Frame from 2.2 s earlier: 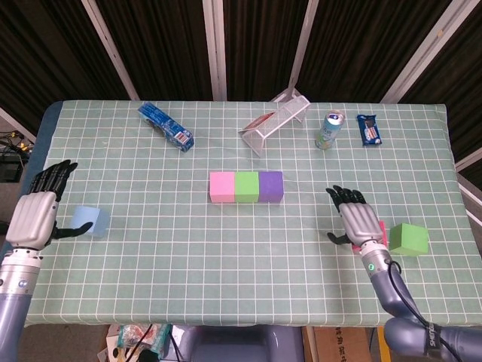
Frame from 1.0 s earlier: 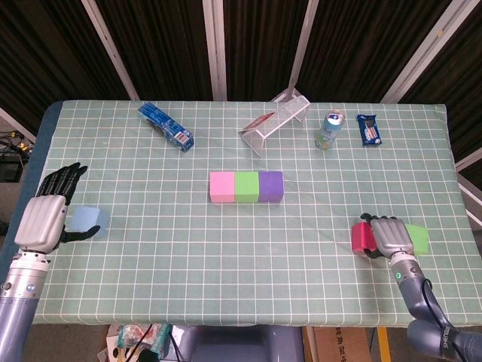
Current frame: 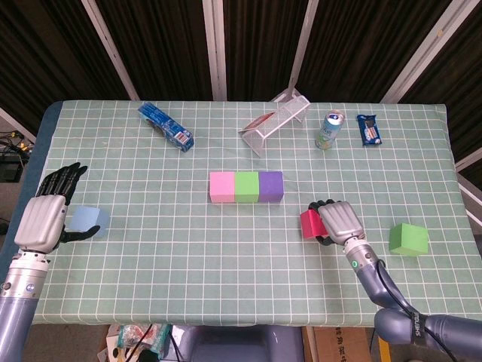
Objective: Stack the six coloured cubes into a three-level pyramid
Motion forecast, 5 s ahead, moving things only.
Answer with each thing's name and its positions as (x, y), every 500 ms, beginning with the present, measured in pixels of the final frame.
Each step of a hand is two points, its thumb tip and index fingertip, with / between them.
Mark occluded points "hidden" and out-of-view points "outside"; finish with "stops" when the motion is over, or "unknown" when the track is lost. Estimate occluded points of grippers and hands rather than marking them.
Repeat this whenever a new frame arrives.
red cube: (316, 223) (292, 230) (285, 225) (282, 226) (283, 226) (283, 228) (282, 224) (285, 206) (275, 186) (256, 178) (252, 177)
right robot hand: (317, 238)/(310, 207) (294, 244)/(287, 214) (286, 239)/(281, 207) (286, 241)/(279, 201) (287, 241)/(279, 203) (289, 240)/(283, 211) (289, 237)/(283, 208) (292, 219)/(286, 189) (281, 199)/(277, 168) (261, 190)/(259, 159) (257, 188)/(254, 158)

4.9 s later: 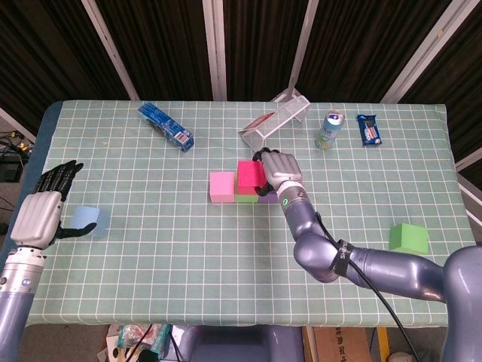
red cube: (252, 177) (255, 176) (258, 178) (260, 176) (261, 177) stops
right robot hand: (256, 189)/(254, 158) (261, 187)/(257, 158) (262, 189)/(259, 159) (264, 186)/(261, 158) (264, 188)/(262, 159) (264, 186)/(262, 158) (267, 186)/(264, 158) (268, 188)/(266, 159) (269, 190)/(267, 149) (269, 193)/(267, 153) (281, 196)/(278, 154)

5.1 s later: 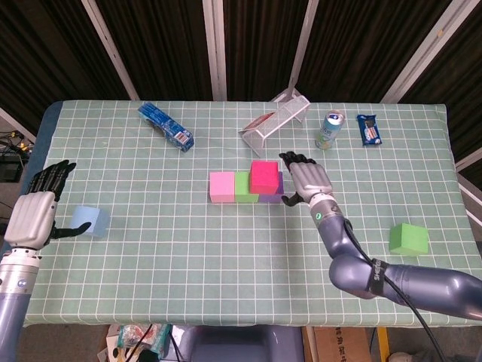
light blue cube: (90, 222) (90, 222) (90, 222) (90, 222) (90, 222) (90, 222) (100, 218) (131, 197) (152, 190) (158, 191) (159, 192)
left robot hand: (90, 223)/(75, 164) (97, 228)/(85, 169) (89, 231)/(80, 175) (78, 235)/(75, 182) (73, 240)/(82, 191) (85, 240)/(97, 193) (98, 232)/(107, 184) (128, 211)/(136, 163) (151, 202)/(158, 155) (153, 204)/(160, 158) (149, 205)/(161, 160)
right robot hand: (282, 197)/(279, 155) (340, 218)/(344, 172) (371, 231)/(380, 185) (383, 237)/(394, 191) (378, 240)/(388, 194) (375, 241)/(384, 196) (376, 241)/(385, 195) (375, 240)/(386, 195) (375, 240)/(386, 195) (375, 241)/(385, 196) (373, 242)/(382, 197)

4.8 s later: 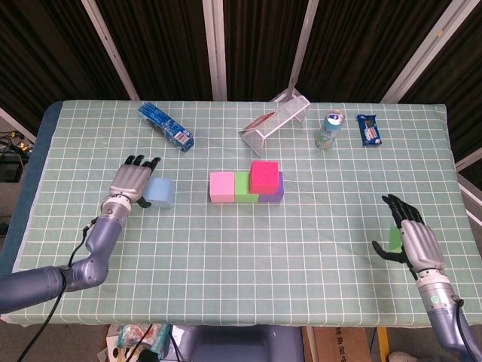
light blue cube: (159, 192) (159, 192) (159, 195) (160, 195) (165, 182) (183, 177) (202, 175) (212, 174) (224, 175) (232, 176) (235, 176)
left robot hand: (151, 204)/(160, 158) (146, 207)/(163, 164) (151, 207)/(167, 166) (154, 207)/(169, 164) (158, 195)/(173, 149) (177, 190)/(192, 143) (195, 189)/(211, 142) (205, 187)/(221, 141) (217, 187)/(233, 141) (225, 188)/(241, 142) (228, 189)/(244, 143)
right robot hand: (373, 242)/(383, 197) (372, 243)/(382, 198) (372, 243)/(381, 198) (371, 244)/(379, 199) (369, 245)/(377, 200) (371, 242)/(379, 197) (374, 237)/(384, 192) (377, 232)/(390, 187) stops

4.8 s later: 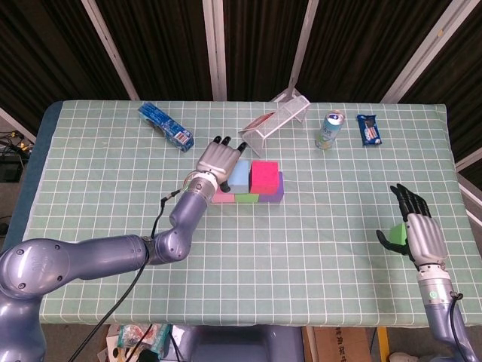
left robot hand: (229, 189)/(246, 143) (226, 189)/(242, 143) (228, 189)/(244, 143) (231, 189)/(247, 144) (231, 189)/(247, 145) (232, 189)/(247, 145) (232, 189)/(248, 146) (227, 193)/(245, 147) (218, 192)/(234, 143) (177, 201)/(186, 147) (139, 218)/(140, 162)
right robot hand: (377, 231)/(391, 187) (377, 231)/(390, 187) (377, 232)/(390, 188) (377, 232)/(390, 188) (376, 232)/(389, 188) (376, 233)/(388, 189) (375, 233)/(388, 189) (376, 233)/(389, 189) (374, 235)/(386, 190) (373, 240)/(383, 196) (370, 249)/(377, 204)

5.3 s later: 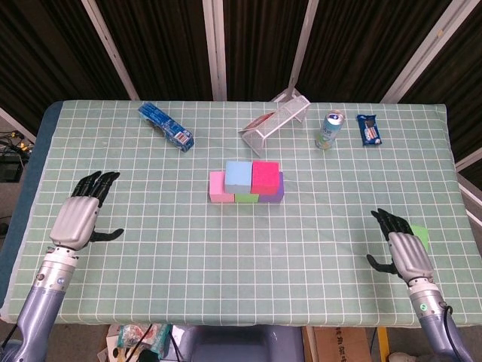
green cube: (409, 239) (409, 239) (408, 241) (406, 244) (398, 235) (368, 188) (303, 174) (275, 165) (271, 165) (265, 168) (258, 167)
left robot hand: (123, 230)/(119, 173) (112, 232)/(104, 173) (114, 233)/(105, 174) (114, 235)/(107, 175) (112, 235)/(104, 174) (108, 232)/(99, 171) (107, 232)/(97, 170) stops
right robot hand: (368, 256)/(371, 211) (379, 259)/(383, 218) (393, 253)/(399, 214) (398, 254)/(406, 215) (391, 245)/(399, 204) (361, 204)/(367, 154) (297, 189)/(294, 138) (266, 181)/(262, 131) (259, 182)/(259, 135) (254, 182)/(254, 138) (248, 181)/(247, 137)

